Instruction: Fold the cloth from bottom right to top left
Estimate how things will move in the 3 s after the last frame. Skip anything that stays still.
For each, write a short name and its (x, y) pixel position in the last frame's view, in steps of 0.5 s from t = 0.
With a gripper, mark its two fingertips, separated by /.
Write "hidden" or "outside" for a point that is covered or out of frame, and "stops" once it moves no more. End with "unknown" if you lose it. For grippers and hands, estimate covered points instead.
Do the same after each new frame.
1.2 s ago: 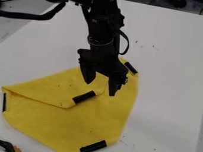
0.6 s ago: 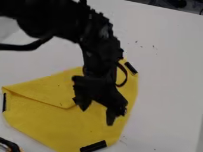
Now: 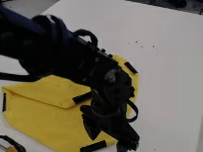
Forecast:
yellow cloth with black tabs: (76, 106) (76, 106) (76, 106) (77, 107) (76, 105) (73, 98) (72, 95)
black robot gripper: (93, 140)/(121, 151) (92, 144)/(116, 151) (95, 144)/(113, 151) (102, 145)/(107, 148) (99, 134)/(103, 136) (91, 107)/(95, 108) (86, 91)/(91, 92)

